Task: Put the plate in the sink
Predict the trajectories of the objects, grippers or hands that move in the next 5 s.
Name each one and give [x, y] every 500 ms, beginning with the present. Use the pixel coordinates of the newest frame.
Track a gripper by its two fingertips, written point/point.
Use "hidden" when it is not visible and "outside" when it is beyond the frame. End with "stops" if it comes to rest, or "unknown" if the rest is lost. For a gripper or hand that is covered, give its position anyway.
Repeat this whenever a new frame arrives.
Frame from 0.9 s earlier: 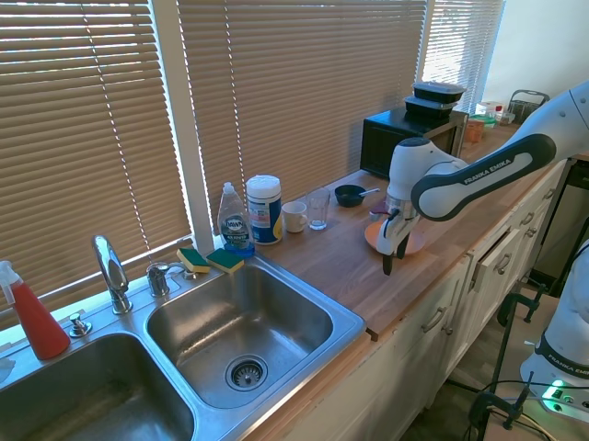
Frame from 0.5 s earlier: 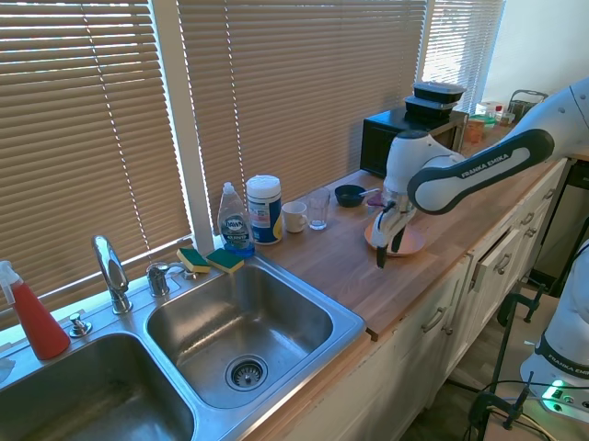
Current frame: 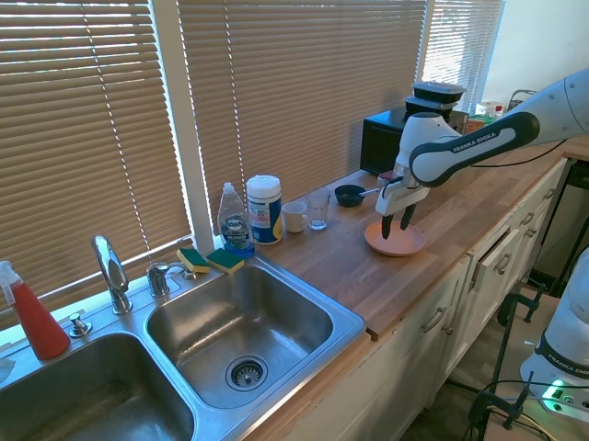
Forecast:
orange plate: [395, 238] [395, 238] [395, 238] [395, 238] [392, 238] [389, 239] [378, 237] [365, 229] [323, 243] [281, 271] [255, 305]
gripper: [402, 232]/[385, 241] [411, 226]/[393, 230] [422, 228]/[403, 229] [413, 236]/[394, 236] [407, 236]/[394, 235] [402, 236]/[396, 236] [396, 237]/[395, 236] [383, 226]/[383, 226] [347, 224]/[347, 224] [296, 252]/[296, 252] [265, 294]/[265, 294]

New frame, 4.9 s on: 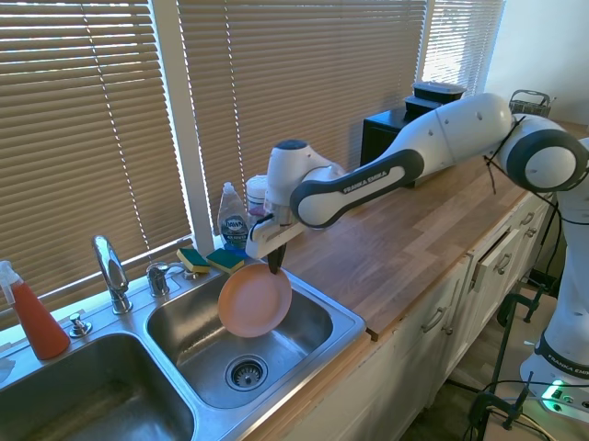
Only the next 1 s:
orange plate: [255, 300] [256, 322] [256, 344]
gripper: [270, 283]/[270, 283] [263, 314]/[263, 314] [264, 322]/[264, 322]

